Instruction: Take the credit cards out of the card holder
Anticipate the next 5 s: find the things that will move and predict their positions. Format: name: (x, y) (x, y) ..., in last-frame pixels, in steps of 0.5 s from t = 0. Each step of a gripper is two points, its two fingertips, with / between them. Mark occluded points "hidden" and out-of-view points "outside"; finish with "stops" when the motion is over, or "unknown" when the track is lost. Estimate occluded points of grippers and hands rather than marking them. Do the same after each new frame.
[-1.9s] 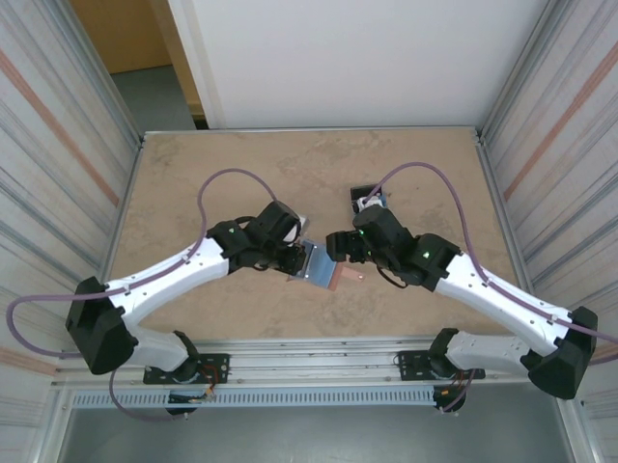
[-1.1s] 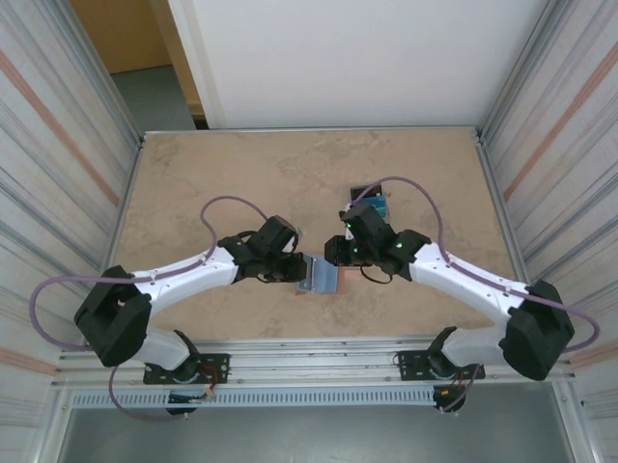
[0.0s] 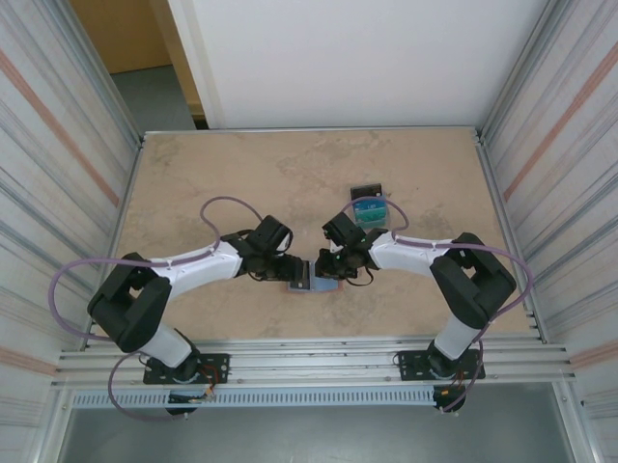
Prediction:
robot's left gripper: (284, 272)/(299, 273) (281, 268)/(296, 269) (286, 268)/(301, 269) (276, 256)/(301, 257) (257, 254)/(290, 253) (253, 268)/(287, 271) (258, 272)/(291, 276) stops
robot's right gripper: (318, 269)/(322, 270) (318, 268)/(323, 269) (325, 269)/(329, 270) (334, 247)/(342, 249) (356, 227)/(369, 231) (331, 246)/(339, 248) (314, 265)/(319, 266) (309, 266)/(314, 267) stops

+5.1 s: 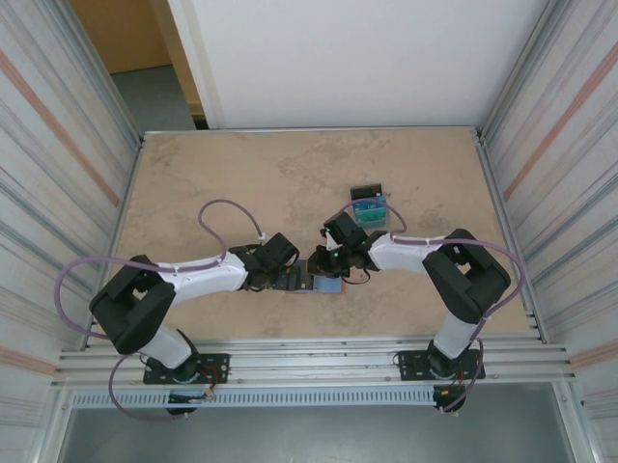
robot's left gripper: (259, 274)/(292, 277) (260, 274)/(293, 277) (260, 274)/(293, 277) (261, 274)/(294, 277) (260, 274)/(293, 277) (260, 274)/(293, 277) (262, 269)/(295, 274) (269, 270)/(299, 275) (274, 268)/(301, 273) stops
robot's right gripper: (308, 267)/(312, 268) (311, 269)/(316, 270) (312, 269)/(316, 271) (311, 270)/(315, 271) (313, 268)/(313, 268) (320, 267)/(321, 267) (324, 268)/(324, 268) (324, 268)/(324, 268) (319, 268)/(323, 269) stops

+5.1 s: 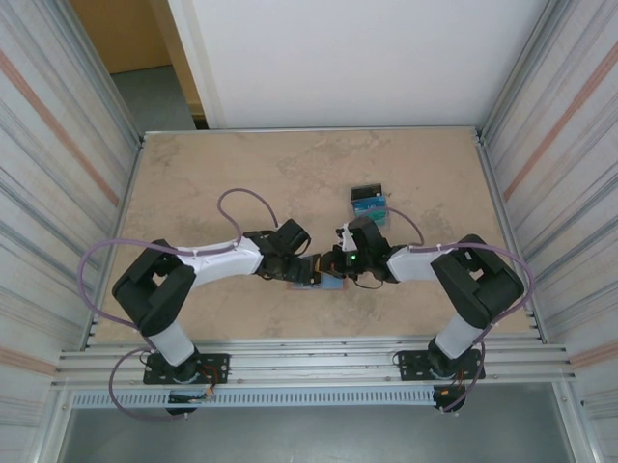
black credit card: (311, 269) (326, 268) (340, 248) (341, 225) (335, 218) (330, 219) (330, 218) (322, 204) (342, 185) (361, 177) (367, 181)
robot's left gripper: (274, 267)/(301, 272) (270, 265)/(297, 271) (267, 252)/(297, 257) (289, 229)/(310, 231) (314, 223)/(328, 225) (324, 223)/(330, 223) (327, 220)/(327, 220) (318, 210)/(318, 210) (334, 186)/(334, 186) (357, 177)/(357, 177) (363, 182)/(363, 182)
robot's right gripper: (317, 263)/(317, 264) (331, 261)/(331, 262) (345, 243)/(345, 243) (348, 220)/(349, 220) (343, 213)/(344, 213) (338, 214)/(338, 214) (337, 214)/(338, 214) (345, 218)/(354, 221) (377, 216)/(406, 229) (392, 218)/(425, 232) (396, 218)/(428, 233)

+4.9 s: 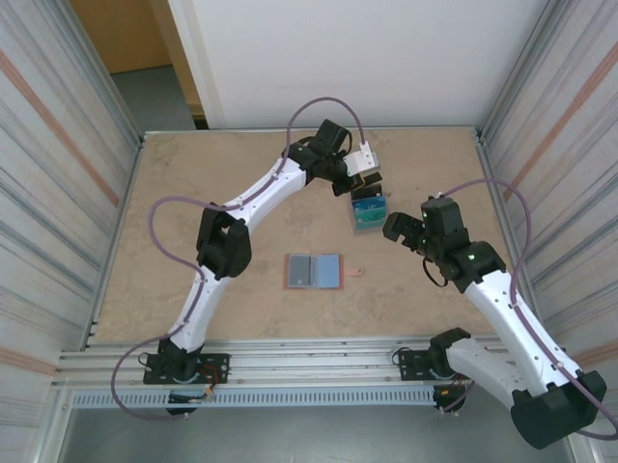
black credit card: (367, 180) (367, 186) (367, 191) (367, 192) (367, 192) (366, 192) (366, 192) (366, 192) (366, 192) (350, 194) (342, 197)
clear card stand with cards: (369, 207) (369, 207) (369, 207) (369, 207) (369, 207) (369, 207) (369, 207) (369, 207) (369, 207) (355, 211) (345, 214)
robot's left gripper: (363, 181)/(363, 181) (362, 184)/(362, 184) (365, 190)/(365, 191) (365, 191)/(365, 191) (363, 187)/(364, 194) (355, 183)/(359, 200) (305, 188)/(329, 212) (256, 225)/(289, 236) (240, 234)/(275, 240) stops
robot's right gripper: (395, 219)/(427, 233) (397, 218)/(429, 234) (400, 221)/(431, 238) (401, 223)/(432, 240) (400, 225)/(431, 241) (400, 217)/(428, 235) (408, 206)/(428, 224) (407, 196)/(414, 204) (396, 198)/(401, 204) (374, 197)/(380, 201) (376, 210)/(381, 214)

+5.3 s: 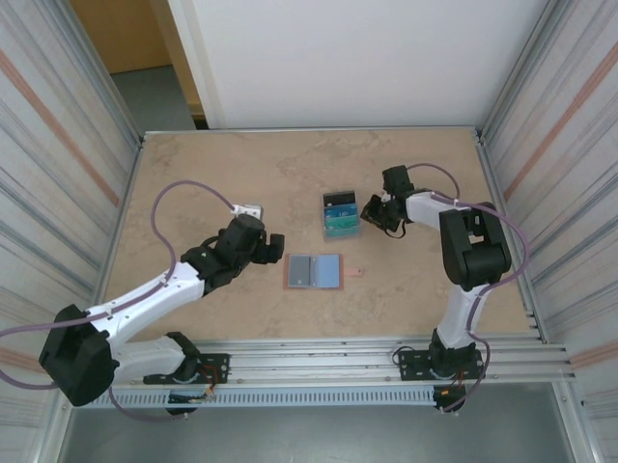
black credit card: (299, 271) (299, 271) (299, 271) (299, 271) (299, 271) (299, 271) (301, 275) (304, 281) stops
robot's left gripper: (241, 234)/(276, 237) (242, 236)/(277, 239) (225, 250)/(258, 245) (203, 267)/(234, 253) (193, 278)/(223, 261) (195, 282)/(225, 266) (199, 277)/(230, 263) (204, 271)/(235, 257) (205, 268)/(235, 254) (217, 262)/(250, 254) (246, 270)/(281, 272)
robot's right gripper: (366, 213)/(372, 217) (363, 208)/(370, 212) (367, 210)/(381, 216) (313, 251)/(330, 250) (281, 262)/(298, 259) (286, 267)/(305, 263) (289, 269)/(301, 267) (295, 280)/(307, 278) (302, 277)/(315, 275) (321, 274)/(335, 272) (341, 277)/(355, 276)

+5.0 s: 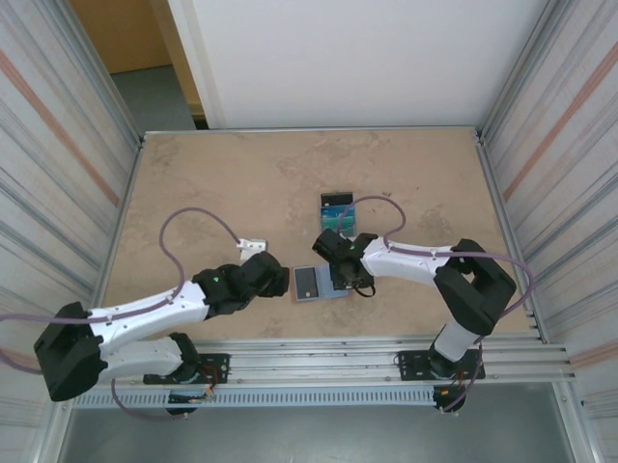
robot's left gripper: (245, 270)/(281, 272) (257, 278)/(291, 282) (265, 278)/(298, 280) (260, 281)/(293, 281) (260, 281)/(293, 281) (262, 279)/(295, 281) (259, 279)/(292, 281) (259, 279)/(292, 281) (259, 280)/(292, 282) (260, 273)/(294, 277) (274, 273)/(307, 280)
robot's right gripper: (341, 277)/(355, 276) (347, 257)/(356, 258) (320, 271)/(325, 272) (314, 277)/(319, 278) (312, 279)/(317, 280) (313, 276)/(317, 277) (311, 275)/(314, 276) (313, 277)/(313, 277) (322, 276)/(323, 276) stops

